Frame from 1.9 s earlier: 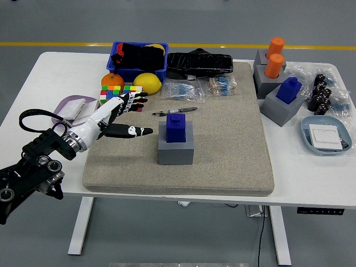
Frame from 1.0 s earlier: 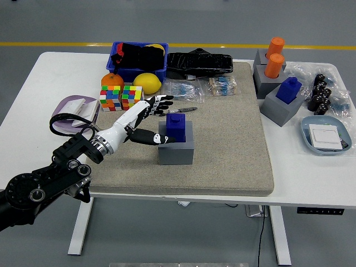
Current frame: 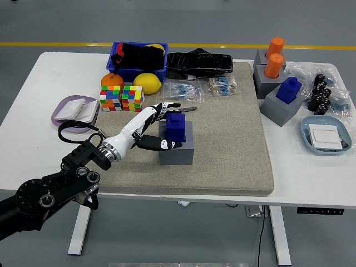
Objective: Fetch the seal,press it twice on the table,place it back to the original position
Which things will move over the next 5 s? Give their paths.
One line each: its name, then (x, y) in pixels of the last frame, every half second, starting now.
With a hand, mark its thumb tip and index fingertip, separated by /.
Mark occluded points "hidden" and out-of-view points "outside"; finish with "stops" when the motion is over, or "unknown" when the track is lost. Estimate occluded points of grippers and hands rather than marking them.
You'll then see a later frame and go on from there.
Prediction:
blue square seal: (176, 129) (176, 129) (175, 130) (176, 128) (167, 109) (137, 103) (124, 113) (119, 123) (117, 131) (117, 134) (130, 111)
black and white robot hand: (181, 145)/(180, 105) (180, 139)/(180, 105) (180, 137)/(180, 107) (182, 133)/(181, 104) (172, 114)/(170, 84) (143, 106)/(133, 78) (130, 116)/(122, 91) (125, 126)/(118, 103) (122, 133)/(115, 110) (123, 136)/(115, 113) (136, 114)/(128, 88)
human hand on the left: outside outside outside outside outside outside outside outside outside (3, 17)/(2, 24) (43, 2)/(41, 9)

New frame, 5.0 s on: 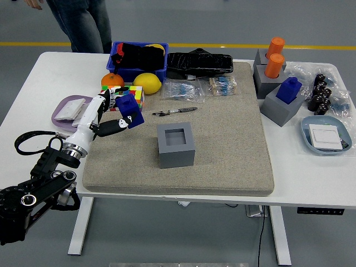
blue square seal: (130, 111) (163, 111) (174, 117) (175, 122) (175, 125) (176, 126) stops
black and white robot hand: (136, 114)/(128, 88) (169, 116)/(166, 86) (180, 122)/(180, 93) (181, 128)/(180, 98) (181, 130)/(181, 102) (181, 131)/(181, 102) (180, 132)/(179, 103) (180, 133)/(180, 105) (181, 134)/(182, 106) stops
human hand on the left: (43, 2)/(41, 9) (74, 23)/(73, 29) (95, 27)/(95, 34) (113, 16)/(111, 21) (123, 10)/(121, 14) (122, 12)/(120, 16) stops
human hand on the right: outside outside (180, 6)/(184, 9) (206, 24)/(209, 28) (222, 36)/(224, 40) stops

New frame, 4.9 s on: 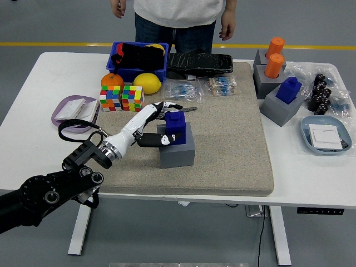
black and white robot hand: (181, 135)/(182, 107) (181, 134)/(182, 107) (181, 135)/(182, 107) (182, 137)/(183, 110) (182, 139)/(183, 111) (181, 139)/(183, 112) (182, 143)/(183, 111) (181, 144)/(183, 110) (174, 141)/(174, 102) (164, 128)/(159, 95) (132, 97)/(120, 75)

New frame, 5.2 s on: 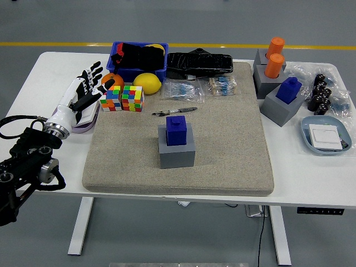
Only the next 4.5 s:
black and white robot hand: (113, 81)/(100, 63) (94, 68)/(75, 47) (81, 62)/(60, 42) (80, 62)/(59, 41) (81, 60)/(60, 39) (80, 58)/(59, 36) stops

